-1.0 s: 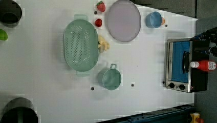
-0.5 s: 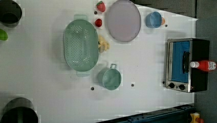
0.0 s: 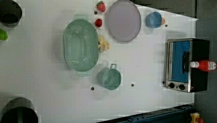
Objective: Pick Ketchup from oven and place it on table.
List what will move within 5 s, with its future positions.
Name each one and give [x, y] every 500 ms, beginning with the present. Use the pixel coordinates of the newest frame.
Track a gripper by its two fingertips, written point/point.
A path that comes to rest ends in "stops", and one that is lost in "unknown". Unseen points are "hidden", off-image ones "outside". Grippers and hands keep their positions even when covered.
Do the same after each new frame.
red ketchup bottle: [204, 66] [204, 66] [204, 66] [204, 65] [205, 62] [209, 55] [201, 50] [164, 53] [151, 62] [152, 60] [141, 70]
black robot gripper: outside outside [208, 61]/[209, 77] [208, 60]/[209, 68] [207, 55]/[207, 68] [212, 49]/[212, 61] [202, 42]/[206, 55] [164, 45]/[171, 56] [152, 54]/[158, 65] [154, 52]/[158, 63] [139, 62]/[147, 72]

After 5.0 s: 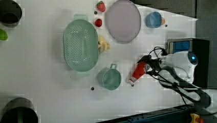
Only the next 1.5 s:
red ketchup bottle: [140, 71] [137, 66] stops
black robot gripper: [137, 63]/[146, 73] [172, 32]/[178, 48] [185, 36]/[191, 52] [199, 40]/[207, 57]

